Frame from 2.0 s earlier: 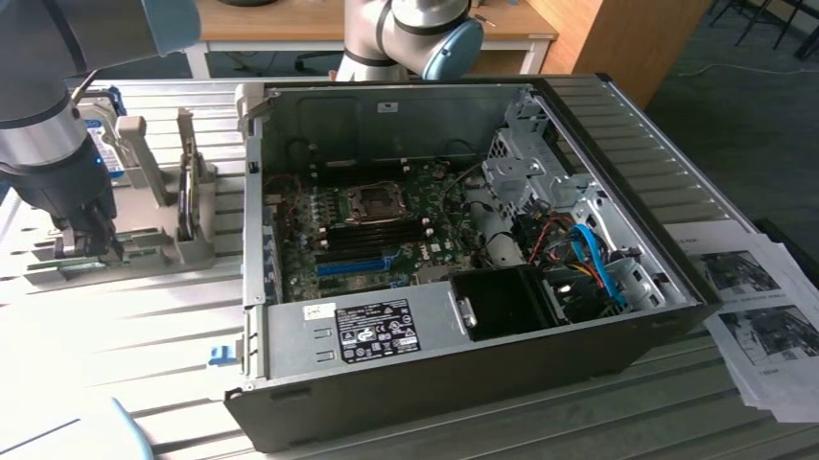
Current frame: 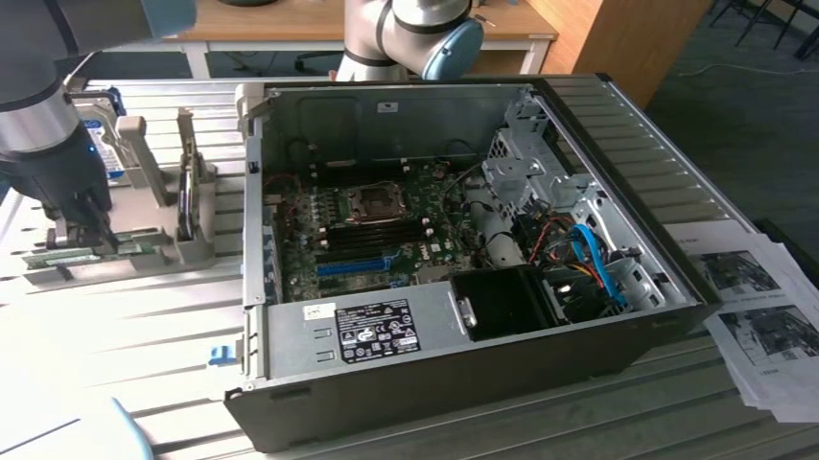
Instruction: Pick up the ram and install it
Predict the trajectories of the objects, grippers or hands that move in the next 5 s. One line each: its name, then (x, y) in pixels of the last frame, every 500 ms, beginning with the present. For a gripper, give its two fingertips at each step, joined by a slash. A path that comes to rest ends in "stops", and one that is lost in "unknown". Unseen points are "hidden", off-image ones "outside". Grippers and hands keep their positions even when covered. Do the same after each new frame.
green RAM stick: (88, 254) (84, 249) (80, 245) (76, 240) (72, 234) (67, 227) (63, 222) (59, 217) (56, 211) (53, 206) (48, 199)
robot gripper: (108, 253)/(109, 248) (104, 249)/(105, 244) (99, 244)/(100, 239) (95, 239)/(96, 234) (91, 233)/(92, 227) (87, 226)/(88, 221) (83, 221)/(84, 216) (79, 216)/(80, 211) (75, 210)/(76, 205) (71, 204)/(73, 199) (66, 198)/(69, 193)

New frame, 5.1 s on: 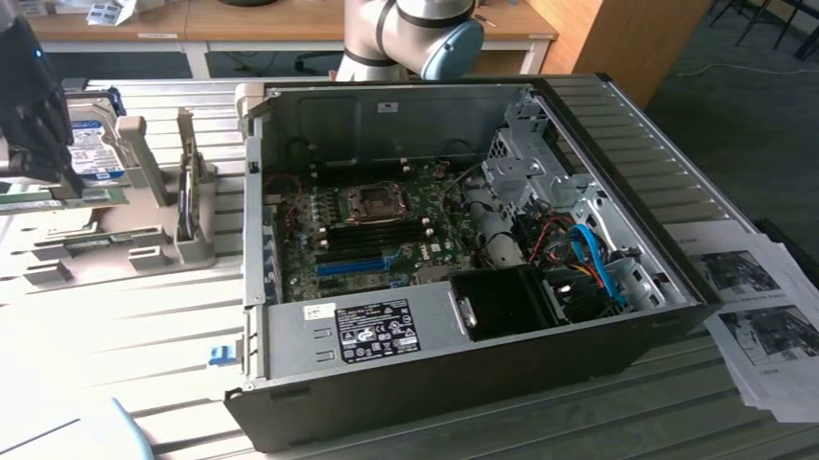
green RAM stick: (47, 198) (43, 189) (37, 180) (32, 172) (27, 163) (22, 155) (22, 153) (22, 151) (23, 149) (24, 147) (31, 147)
robot gripper: (65, 197)/(68, 192) (60, 188)/(62, 183) (54, 179)/(56, 174) (49, 171)/(51, 166) (41, 162)/(44, 157) (36, 152)/(38, 147) (36, 150)/(39, 145) (36, 148)/(39, 143) (37, 146)/(39, 141) (39, 144)/(41, 139) (46, 144)/(48, 139)

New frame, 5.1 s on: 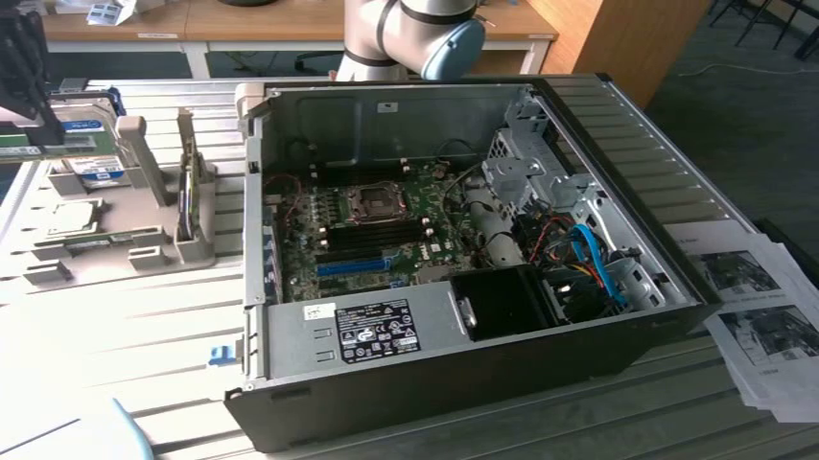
green RAM stick: (32, 147) (44, 146) (58, 146) (76, 146) (93, 146) (111, 146) (130, 145) (152, 145) (173, 144) (194, 143) (217, 143)
robot gripper: (47, 144)/(50, 139) (59, 144)/(62, 138) (75, 143)/(77, 138) (94, 143)/(96, 138) (114, 142)/(116, 137) (134, 142)/(135, 137) (154, 142)/(156, 137) (176, 141)/(177, 136) (197, 141)/(199, 136) (219, 141)/(220, 136) (241, 140)/(242, 135)

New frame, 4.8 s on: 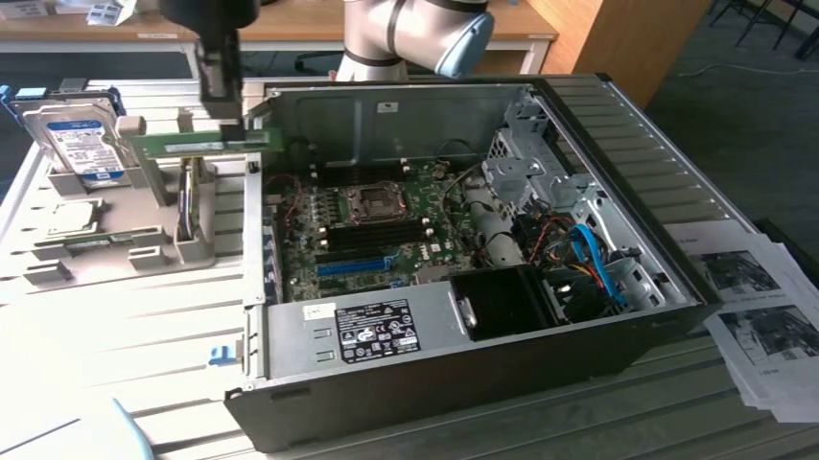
green RAM stick: (207, 143) (232, 143) (256, 142) (280, 142) (302, 140) (323, 140) (338, 140) (350, 141) (362, 142) (373, 143) (380, 143)
robot gripper: (232, 141)/(233, 135) (256, 140)/(256, 134) (280, 138)/(280, 133) (303, 138)/(303, 133) (325, 138)/(325, 133) (346, 137)/(346, 132) (361, 137)/(361, 132) (373, 138)/(372, 133) (385, 139)/(384, 134) (396, 140)/(395, 135) (403, 141)/(402, 136)

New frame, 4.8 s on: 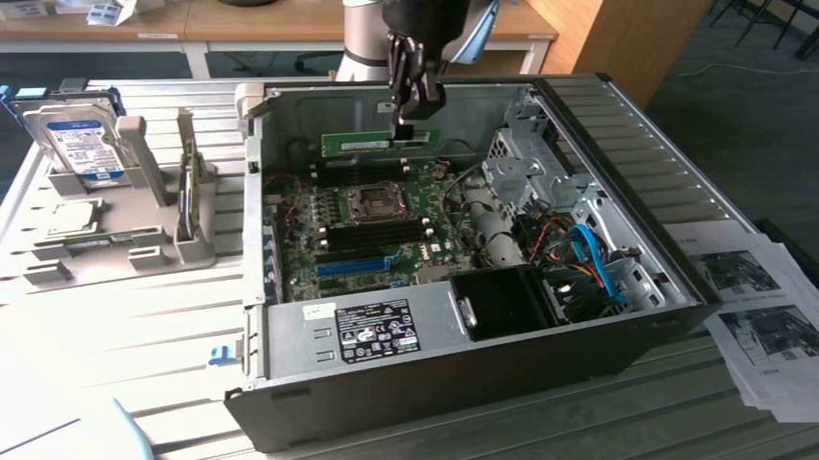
green RAM stick: (380, 143) (380, 144) (380, 144) (380, 144) (380, 147) (379, 153) (378, 159) (377, 165) (377, 170) (376, 176) (375, 181)
robot gripper: (403, 141)/(402, 135) (403, 141)/(402, 136) (403, 142)/(402, 137) (403, 142)/(402, 137) (403, 144)/(402, 139) (402, 149)/(401, 144) (401, 156)/(400, 151) (400, 162)/(399, 157) (400, 168)/(398, 163) (399, 173)/(398, 168) (398, 178)/(397, 173)

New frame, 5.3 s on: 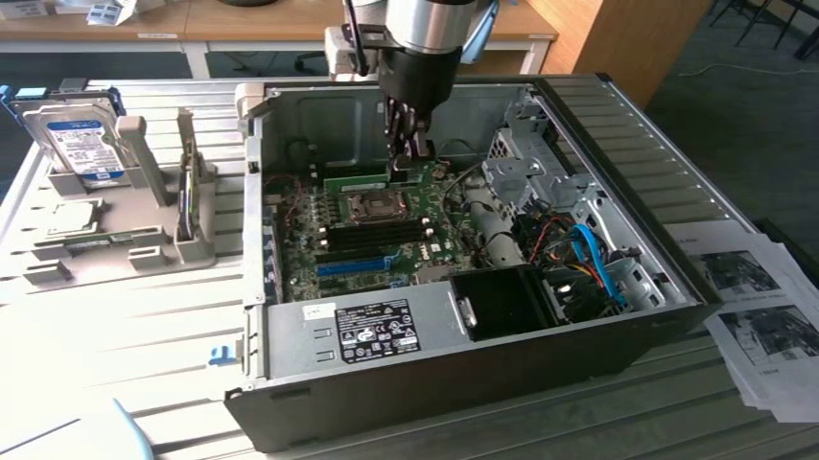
green RAM stick: (374, 184) (374, 189) (374, 193) (374, 198) (374, 200) (374, 201) (375, 203) stops
robot gripper: (398, 181)/(397, 176) (398, 186)/(396, 181) (397, 190)/(396, 185) (397, 194)/(395, 189) (397, 196)/(396, 191) (397, 198)/(396, 193) stops

